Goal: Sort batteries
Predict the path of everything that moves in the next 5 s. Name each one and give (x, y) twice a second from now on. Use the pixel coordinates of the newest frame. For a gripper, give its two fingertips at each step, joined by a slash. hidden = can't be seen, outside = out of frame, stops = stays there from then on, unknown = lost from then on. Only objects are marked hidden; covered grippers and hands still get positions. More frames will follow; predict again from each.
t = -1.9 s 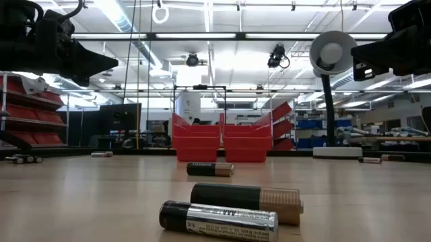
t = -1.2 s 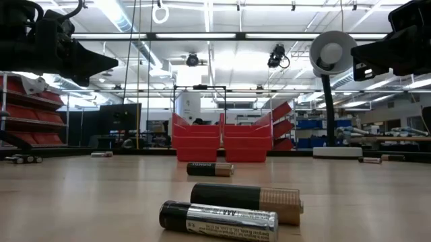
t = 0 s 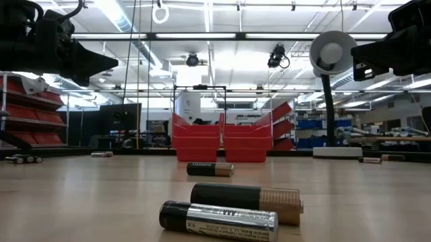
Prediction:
robot's left gripper: (118, 64)/(118, 64) (118, 63)/(118, 63) (118, 54)/(118, 53) (119, 64)/(120, 58) (117, 78)/(126, 70) (129, 103)/(140, 98) (120, 120)/(131, 120) (98, 138)/(112, 139) (94, 136)/(114, 138) (110, 143)/(126, 145) (103, 151)/(116, 156)
robot's right gripper: (355, 51)/(355, 52) (339, 30)/(338, 30) (343, 7)/(343, 7) (321, 53)/(321, 53) (318, 58)/(318, 58) (311, 84)/(312, 84) (312, 86)/(315, 87) (311, 89)/(314, 89) stops

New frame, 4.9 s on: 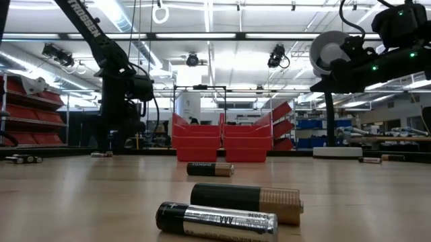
black and copper AA battery: (104, 154) (104, 154) (105, 154) (106, 154) (106, 154) (108, 153) (132, 135) (162, 111) (192, 88) (206, 95) hidden
robot's left gripper: (102, 151)/(116, 155) (99, 151)/(112, 156) (98, 153)/(109, 156) (105, 155)/(114, 157) (101, 156)/(107, 157) (106, 156)/(109, 157) (108, 155)/(112, 156) (154, 118)/(157, 118) (196, 83)/(198, 81) (211, 91)/(213, 89) (209, 93)/(214, 90)
robot's right gripper: (311, 89)/(314, 90) (311, 90)/(314, 90) (311, 90)/(314, 91) (311, 90)/(314, 91) (311, 90)/(314, 91) (311, 91)/(314, 91) (311, 91)/(314, 91) (310, 86)/(314, 88) (308, 79)/(312, 83) (308, 84)/(312, 87) (308, 81)/(311, 83)

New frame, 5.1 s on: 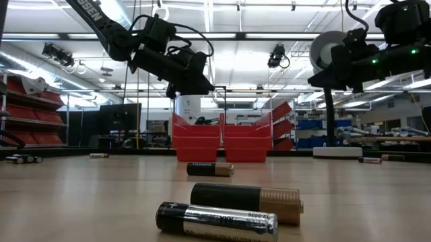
black and copper AA battery: (24, 159) (24, 159) (24, 159) (24, 159) (24, 159) (24, 159) (24, 159) (25, 159) (31, 159) stops
robot's left gripper: (208, 92)/(214, 89) (189, 70)/(194, 65) (95, 115)/(105, 113) (44, 125)/(67, 131) (29, 131)/(47, 140) (21, 142)/(32, 153) (7, 155)/(18, 167) (10, 157)/(21, 168) (38, 150)/(51, 156) (70, 138)/(69, 140) (36, 151)/(27, 154)

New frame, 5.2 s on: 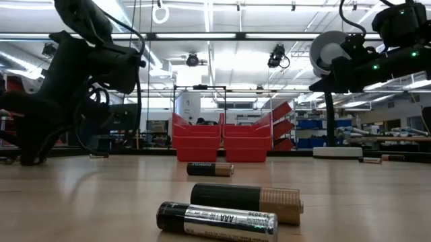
black and copper AA battery: (34, 159) (25, 160) (58, 148) (142, 111) (200, 82) hidden hidden hidden hidden hidden hidden
silver and black AAA battery: (3, 160) hidden hidden (5, 160) (17, 160) (30, 159) stops
robot's left gripper: (36, 162)/(25, 165) (33, 166)/(25, 169) (64, 157)/(62, 158) (157, 106)/(158, 106) (203, 88)/(206, 88) (191, 97)/(199, 96) (83, 83)/(89, 81) outside/(10, 83) outside outside outside
robot's right gripper: (309, 88)/(312, 89) (309, 89)/(312, 89) (309, 89)/(312, 89) (309, 89)/(312, 89) (310, 89)/(313, 89) (309, 88)/(313, 89) (312, 98)/(315, 99) (309, 84)/(312, 85) (308, 86)/(311, 87) (308, 88)/(311, 89) (309, 91)/(312, 92)

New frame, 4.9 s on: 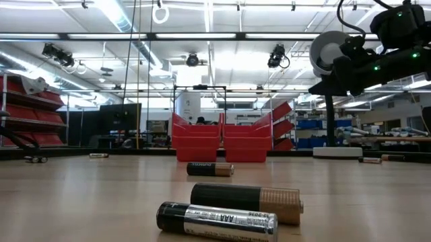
black and copper AA battery: hidden hidden hidden hidden (111, 95) (173, 96) (194, 91) hidden hidden hidden hidden
robot's left gripper: outside outside outside outside (125, 90)/(128, 89) (172, 94)/(176, 94) (197, 88)/(201, 87) (197, 88)/(207, 85) (103, 80)/(113, 77) outside outside

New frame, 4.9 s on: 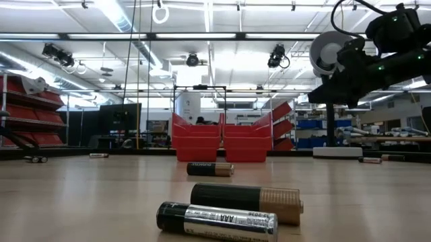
black and copper AA battery: hidden hidden hidden hidden hidden (141, 69) (163, 84) (186, 108) (191, 129) hidden hidden
silver and black AAA battery: hidden hidden hidden hidden hidden (40, 161) (59, 160) (86, 158) (105, 157) (122, 156) (134, 155)
robot's left gripper: outside outside outside outside outside (118, 64)/(121, 65) (179, 84)/(181, 86) (187, 107)/(189, 107) (188, 112)/(195, 113) (173, 105)/(180, 106) (142, 140)/(149, 141)
robot's right gripper: (308, 96)/(309, 100) (308, 100)/(309, 104) (307, 106)/(307, 110) (305, 106)/(306, 110) (304, 104)/(305, 108) (304, 104)/(305, 107) (304, 103)/(305, 107) (304, 104)/(305, 108) (304, 104)/(305, 107) (304, 105)/(305, 109) (304, 111)/(305, 115)

